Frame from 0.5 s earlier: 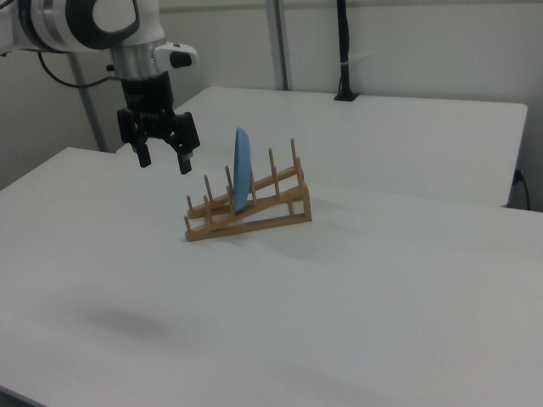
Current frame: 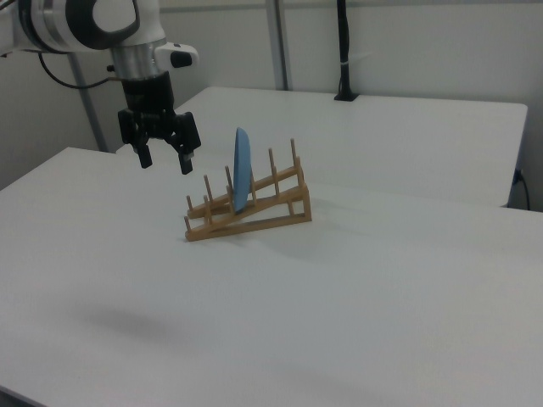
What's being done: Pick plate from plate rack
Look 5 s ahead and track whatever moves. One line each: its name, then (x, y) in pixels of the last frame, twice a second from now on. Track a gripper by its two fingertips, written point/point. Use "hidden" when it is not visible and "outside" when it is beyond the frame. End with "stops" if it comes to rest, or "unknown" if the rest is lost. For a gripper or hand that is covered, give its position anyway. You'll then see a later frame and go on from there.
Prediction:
gripper: (187, 173)/(150, 167) (186, 173)/(149, 167) (186, 173)/(149, 168) (190, 175)/(153, 170) (208, 171)/(172, 168) (220, 169)/(186, 168) (230, 162)/(200, 162) (242, 155)/(219, 155) (242, 161)/(228, 162) (242, 163)/(233, 164) (244, 163)/(236, 164)

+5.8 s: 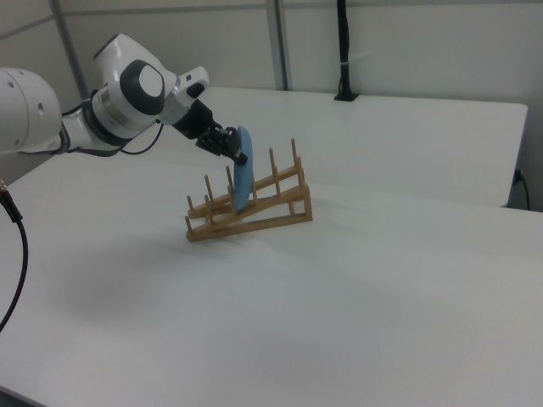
blue plate: (243, 168) (244, 156) (244, 144) (239, 134) (218, 135) (178, 175) (143, 213) (132, 242) (121, 272) (115, 287) (115, 287)
gripper: (245, 162)/(243, 162) (252, 153)/(250, 153) (254, 135)/(253, 135) (254, 132)/(253, 132) (234, 139)/(233, 139) (205, 170)/(203, 170) (175, 204)/(173, 204) (168, 245)/(166, 245) (161, 269)/(159, 269) (167, 275)/(155, 275) (188, 227)/(150, 229)

